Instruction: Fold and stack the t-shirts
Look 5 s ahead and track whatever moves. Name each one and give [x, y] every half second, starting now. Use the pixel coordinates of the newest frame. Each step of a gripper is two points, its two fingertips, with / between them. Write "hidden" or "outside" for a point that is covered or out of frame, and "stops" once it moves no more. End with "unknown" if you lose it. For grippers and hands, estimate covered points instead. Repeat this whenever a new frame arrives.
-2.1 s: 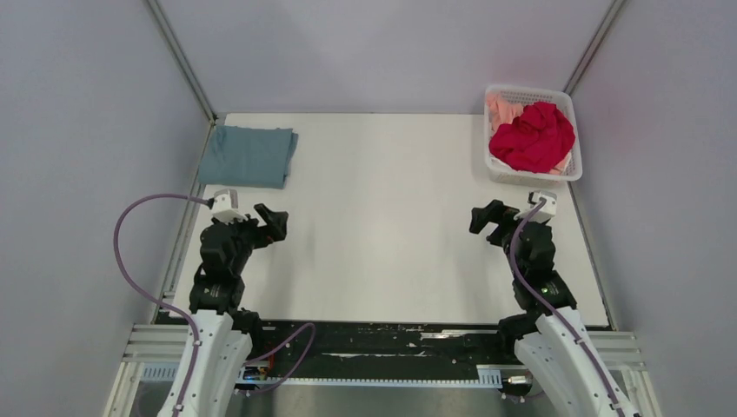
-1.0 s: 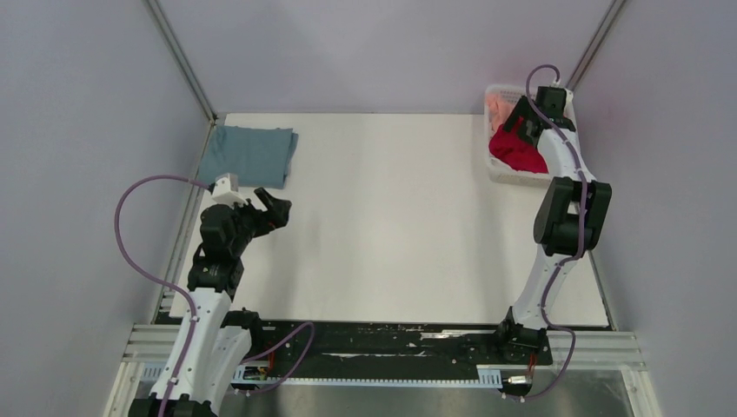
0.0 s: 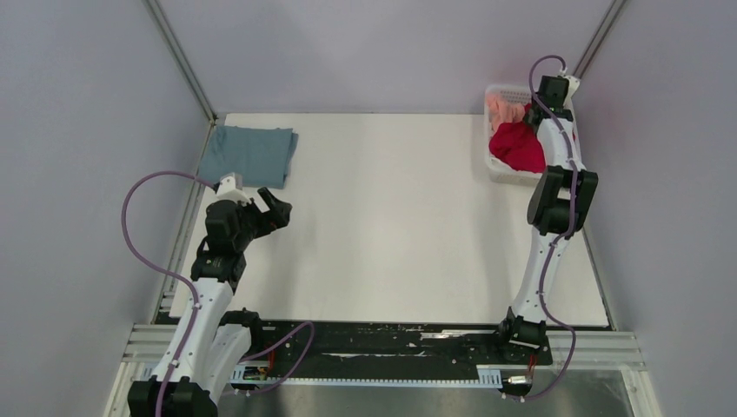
red t-shirt: [532, 138] [542, 104] [522, 75] [364, 160] [374, 189] [384, 218] [385, 219] [382, 218] [377, 218] [376, 219] [380, 197]
robot's left gripper: [262, 214]/[289, 204] [261, 213]/[288, 203] [262, 215]/[289, 205] [260, 225]/[286, 212] [263, 235]/[287, 221] [281, 241]/[303, 227] [327, 244]/[350, 235] [347, 229]/[348, 228] [339, 228]/[339, 228] [334, 230]/[334, 230] [296, 187]/[296, 187]
robot's right gripper: [536, 122]/[540, 123] [584, 41]/[587, 42] outside [391, 136]/[392, 135] [389, 170]/[391, 169] [356, 200]/[387, 192] [430, 200]/[464, 205] [432, 208]/[465, 214] [404, 191]/[428, 195] [412, 206]/[414, 206] [454, 160]/[455, 161]

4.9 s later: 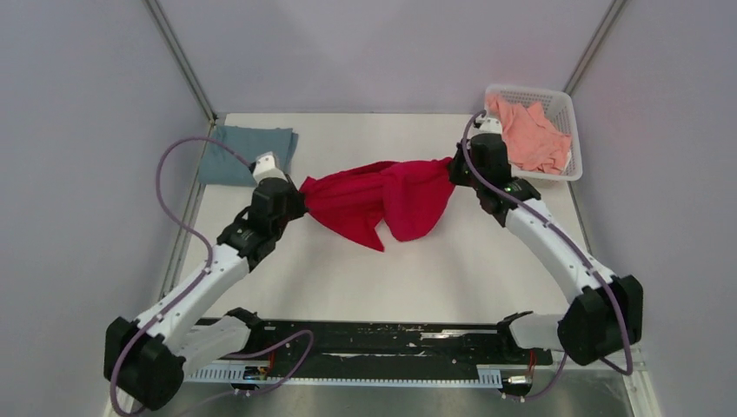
red t-shirt: [381, 199] [375, 180] [380, 247] [381, 255] [380, 255] [377, 251] [373, 240] [368, 229] [368, 225] [371, 231] [371, 232]
robot's left gripper: [301, 194]/[301, 194] [238, 172]/[238, 172] [301, 201]/[301, 201] [320, 214]/[320, 214] [320, 220]/[320, 220] [316, 221]/[316, 221] [288, 185]/[288, 185] [171, 172]/[171, 172] [245, 167]/[245, 167] [269, 181]/[293, 163] [282, 262]/[307, 243]
robot's right gripper: [451, 166]/[453, 166] [485, 152]/[486, 151] [455, 202]/[459, 202] [431, 207]/[463, 208] [387, 224]/[414, 219] [424, 220]/[429, 220] [500, 177]/[501, 178] [583, 150]/[584, 151] [515, 171]/[517, 171] [480, 169]/[513, 183] [477, 193]/[510, 208]

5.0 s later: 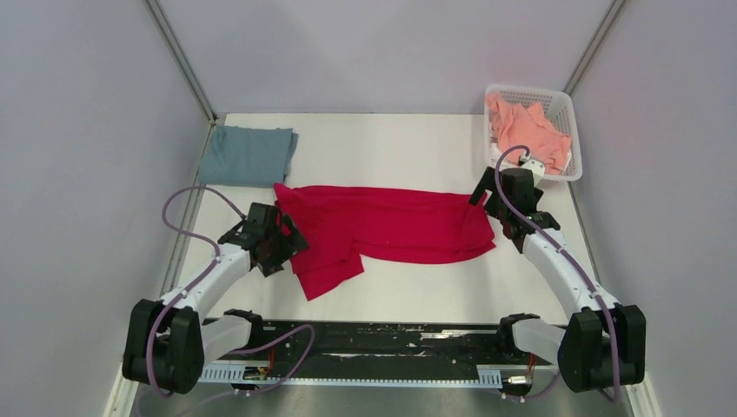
robot's left gripper: [283, 266]/[308, 247] [295, 272]/[308, 260] [294, 269]/[304, 261] [295, 267]/[303, 261] [299, 261]/[299, 261] [301, 243]/[301, 243] [301, 242]/[301, 242] [300, 242]/[300, 242] [292, 232]/[292, 232] [239, 163]/[239, 163] [127, 131]/[127, 131]
robot's right gripper: [476, 194]/[508, 209] [475, 197]/[507, 211] [476, 197]/[508, 211] [476, 198]/[508, 212] [477, 205]/[508, 220] [477, 228]/[500, 241] [478, 235]/[491, 243] [481, 237]/[487, 240] [485, 217]/[486, 218] [526, 140]/[527, 141] [619, 134]/[621, 134]

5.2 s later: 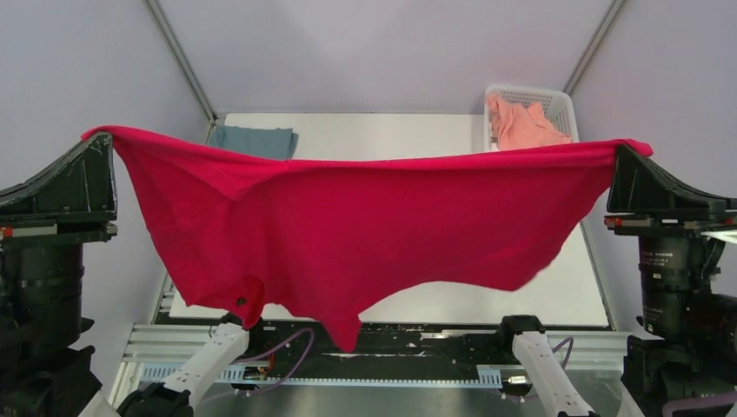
red t-shirt: [355, 225] [384, 243] [385, 247] [385, 250] [385, 253] [386, 256] [386, 259] [386, 261] [386, 262] [386, 257] [386, 245]
robot's left gripper: [106, 122]/[106, 122] [277, 96]/[277, 96] [321, 153]/[321, 153] [319, 143]/[319, 143] [304, 173]/[304, 173] [299, 199]/[299, 199] [292, 212]/[292, 212] [293, 249]/[297, 247] [292, 230]/[320, 216] [308, 212]/[332, 197] [311, 195]/[333, 179]
robot's right gripper: [625, 140]/[627, 140] [517, 162]/[518, 162] [483, 197]/[484, 198] [485, 182]/[486, 183] [486, 184]/[487, 184] [489, 188]/[490, 188] [491, 188]/[492, 189] [493, 205]/[502, 209] [466, 191]/[498, 202] [453, 205]/[482, 215] [460, 191]/[488, 202]

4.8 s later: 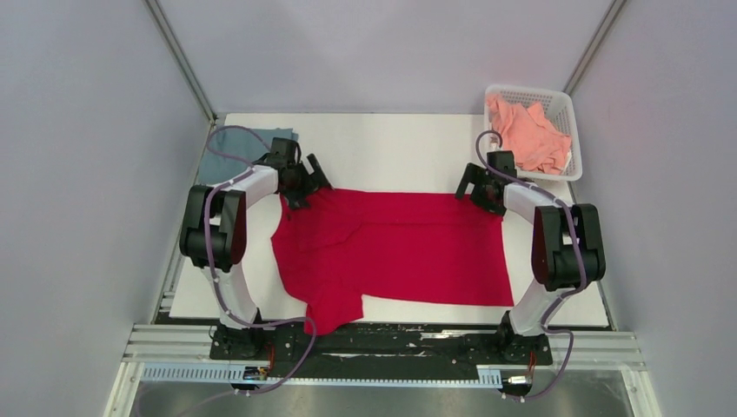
red t-shirt: [387, 251] [384, 239] [381, 233] [381, 233] [381, 233] [381, 233] [381, 233] [381, 233] [382, 229] [383, 221] [383, 212]
robot's left gripper: [309, 205]/[331, 189] [312, 186]/[334, 170] [297, 211]/[324, 197] [288, 304]/[314, 290] [302, 299]/[310, 295] [311, 291]/[311, 291] [315, 290]/[315, 290] [315, 290]/[315, 290] [323, 279]/[323, 279] [318, 234]/[318, 234] [306, 208]/[306, 208]
robot's right gripper: [459, 197]/[487, 209] [460, 188]/[489, 200] [456, 205]/[487, 217] [473, 217]/[504, 232] [479, 226]/[511, 243] [474, 246]/[502, 268] [473, 266]/[496, 294] [484, 275]/[491, 283] [486, 270]/[487, 270] [480, 245]/[481, 246] [489, 226]/[490, 227]

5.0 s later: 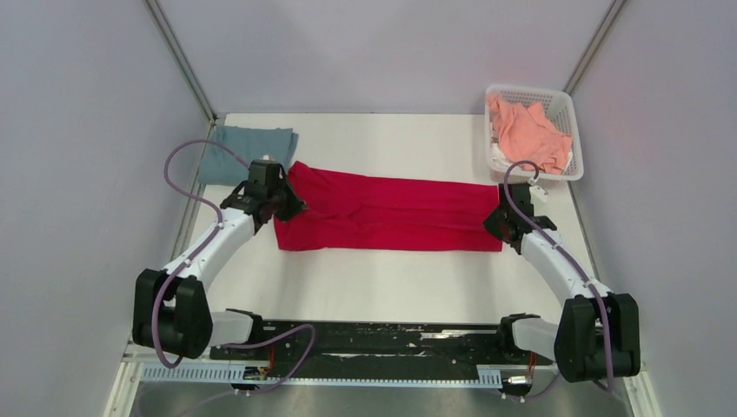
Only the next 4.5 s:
robot's left gripper: [306, 206]/[306, 206] [309, 188]/[309, 188] [310, 175]/[316, 171] [298, 181]/[323, 166] [325, 194]/[346, 178] [351, 160]/[367, 143] [363, 150]/[372, 130] [350, 138]/[365, 119] [339, 230]/[366, 221] [340, 299]/[362, 293]
robot's right gripper: [489, 225]/[490, 226] [490, 218]/[490, 219] [491, 217]/[495, 220] [479, 188]/[506, 209] [430, 187]/[457, 198] [401, 262]/[426, 266] [361, 294]/[385, 288] [387, 256]/[413, 250] [411, 288]/[440, 286] [418, 289]/[440, 289]

